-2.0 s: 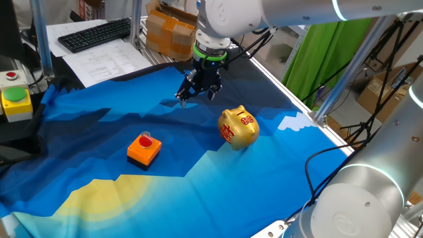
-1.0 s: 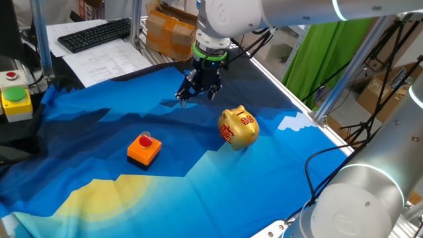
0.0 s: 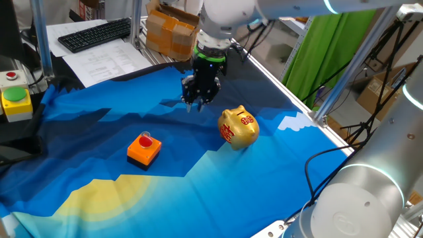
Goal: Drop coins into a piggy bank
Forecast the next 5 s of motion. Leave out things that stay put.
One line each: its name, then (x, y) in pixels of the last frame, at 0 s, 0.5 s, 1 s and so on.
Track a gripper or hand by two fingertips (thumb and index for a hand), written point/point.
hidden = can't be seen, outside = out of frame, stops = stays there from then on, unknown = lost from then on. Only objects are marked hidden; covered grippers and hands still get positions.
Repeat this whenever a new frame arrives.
gripper: (186, 111)/(200, 110) (183, 110)/(184, 110) (171, 109)/(171, 109) (167, 111)/(167, 111) (160, 113)/(160, 113) stops

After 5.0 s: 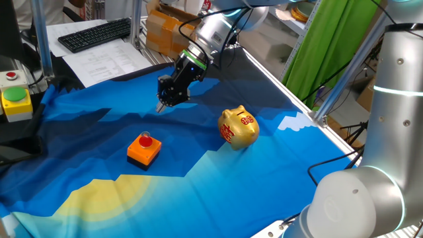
gripper: (157, 113)/(157, 113) (156, 112)/(156, 112) (157, 112)/(157, 112) (155, 117)/(158, 118) (154, 123)/(159, 125) (151, 128)/(156, 131) stops

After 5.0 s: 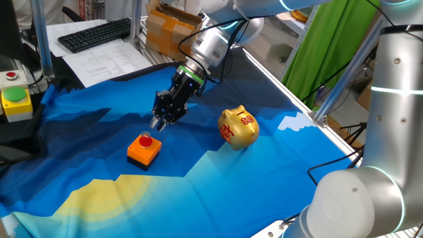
silver coin: (145, 135) (145, 135) (145, 135) (145, 135) (145, 135) (145, 135) (145, 135) (145, 136) (149, 124) (158, 115) (166, 115)
orange box with red button: (144, 152) (144, 152) (144, 152) (144, 152) (144, 152) (144, 152) (146, 153) (151, 157) stops
gripper: (151, 128)/(156, 131) (148, 129)/(153, 131) (145, 131)/(150, 133) (144, 131)/(149, 134) (144, 132)/(148, 134) (143, 132)/(147, 135) (142, 133)/(146, 134) (144, 134)/(144, 134) (147, 123)/(147, 123) (155, 112)/(156, 112) (163, 108)/(163, 108)

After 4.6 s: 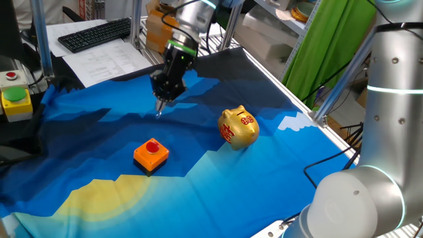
silver coin: (158, 115) (168, 115) (178, 115) (186, 115) (187, 115) (189, 115) (192, 113) (195, 111) (201, 106) (203, 107) (205, 106)
golden piggy bank: (239, 128) (238, 128) (238, 128) (237, 128) (234, 128) (232, 129) (232, 129) (232, 130) (231, 135) (218, 136) (221, 136)
human hand: outside outside outside (235, 111)/(256, 118) (228, 124)/(253, 124) (225, 129)/(251, 126) (228, 116)/(251, 119) (229, 110)/(249, 115) (221, 124)/(243, 119) (199, 128)/(224, 122) (210, 146)/(227, 150)
gripper: (158, 111)/(158, 111) (169, 108)/(169, 108) (177, 107)/(177, 107) (186, 112)/(186, 112) (187, 112)/(188, 112) (190, 112)/(191, 112) (192, 111)/(192, 111) (200, 105)/(201, 105) (203, 103)/(204, 103) (205, 102)/(205, 102) (207, 102)/(207, 102)

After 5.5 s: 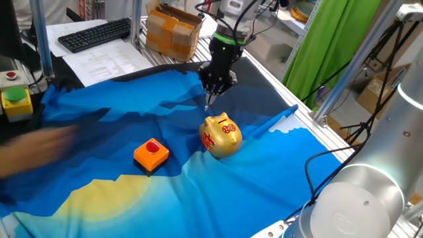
silver coin: (207, 108) (206, 107) (208, 107) (218, 112) (223, 115) (221, 117) stops
human hand: (65, 134)/(78, 128) outside outside (1, 206)/(4, 215) stops
gripper: (208, 103)/(208, 103) (208, 103)/(208, 103) (214, 104)/(214, 104) (223, 107)/(223, 107) (224, 110)/(225, 110) (223, 112)/(224, 112) stops

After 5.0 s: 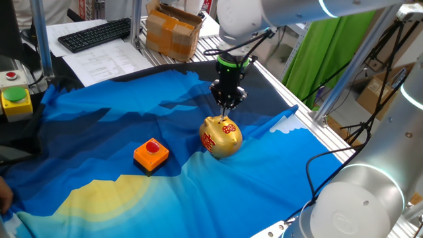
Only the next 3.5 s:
gripper: (224, 115)/(224, 115) (223, 115)/(223, 115) (223, 115)/(223, 115) (223, 115)/(223, 115) (223, 115)/(223, 115) (219, 114)/(227, 117) (220, 115)/(224, 116) (208, 111)/(208, 111)

